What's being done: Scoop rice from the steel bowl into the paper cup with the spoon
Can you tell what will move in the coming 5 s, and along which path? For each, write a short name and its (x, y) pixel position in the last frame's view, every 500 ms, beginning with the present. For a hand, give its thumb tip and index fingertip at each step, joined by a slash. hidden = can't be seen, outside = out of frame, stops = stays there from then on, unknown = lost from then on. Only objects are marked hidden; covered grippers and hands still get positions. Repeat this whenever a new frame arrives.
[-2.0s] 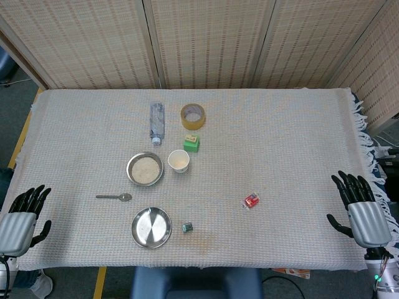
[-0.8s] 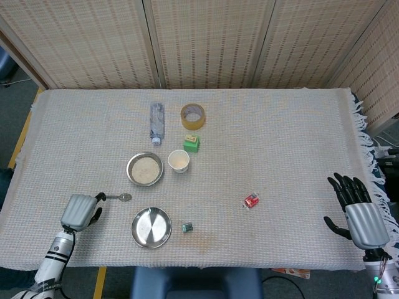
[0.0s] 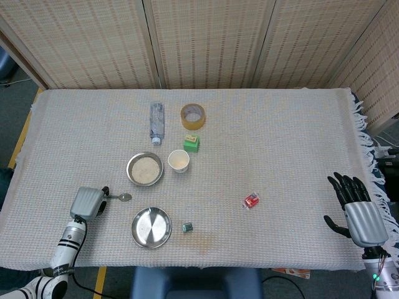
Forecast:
metal spoon: (115, 197) (115, 197) (115, 197) (115, 197) (113, 196) (114, 188) (128, 176) (129, 166) (133, 166) (129, 165) (130, 169)
left robot hand: (105, 202)/(107, 194) (105, 201)/(108, 193) (104, 199)/(107, 193) (103, 198)/(105, 193) (102, 197)/(103, 191) (101, 189)/(102, 183) (115, 174)/(118, 168) (120, 165)/(122, 159) (128, 166)/(132, 159) (124, 165)/(128, 158) (125, 168)/(130, 162)
right robot hand: (325, 216)/(328, 176) (325, 216)/(329, 176) (325, 217)/(328, 177) (324, 217)/(327, 177) (323, 217)/(326, 178) (322, 219)/(324, 179) (322, 221)/(323, 181) (322, 221)/(323, 181) (321, 224)/(322, 184) (319, 226)/(319, 186) (318, 227)/(318, 188)

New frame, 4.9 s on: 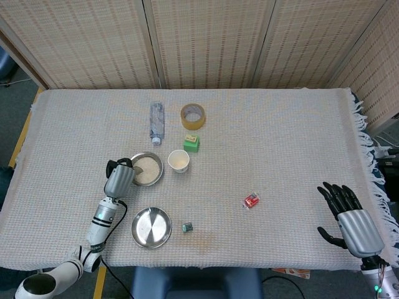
metal spoon: (130, 168) (133, 171) (130, 169) (128, 169) (130, 165) (140, 159) (153, 157) (160, 158) (163, 156) (164, 154) (163, 164)
left robot hand: (125, 168)/(129, 161) (128, 170)/(132, 164) (124, 168)/(128, 162) (117, 169)/(118, 161) (117, 164)/(119, 157) (128, 159)/(130, 149) (140, 157)/(141, 149) (148, 157)/(150, 149) (155, 156)/(157, 148) (160, 155)/(164, 149) (158, 163)/(161, 158)

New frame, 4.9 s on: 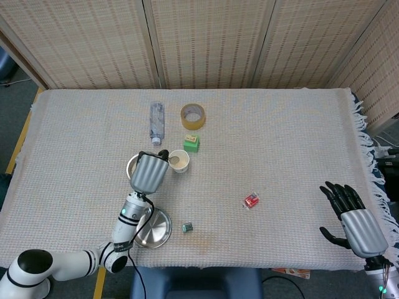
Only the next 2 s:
metal spoon: (166, 158) (151, 188) (144, 211) (145, 221) (145, 225)
left robot hand: (161, 158)/(166, 153) (142, 187)/(144, 181) (131, 209)/(132, 204) (132, 218)/(136, 204) (131, 221)/(139, 192)

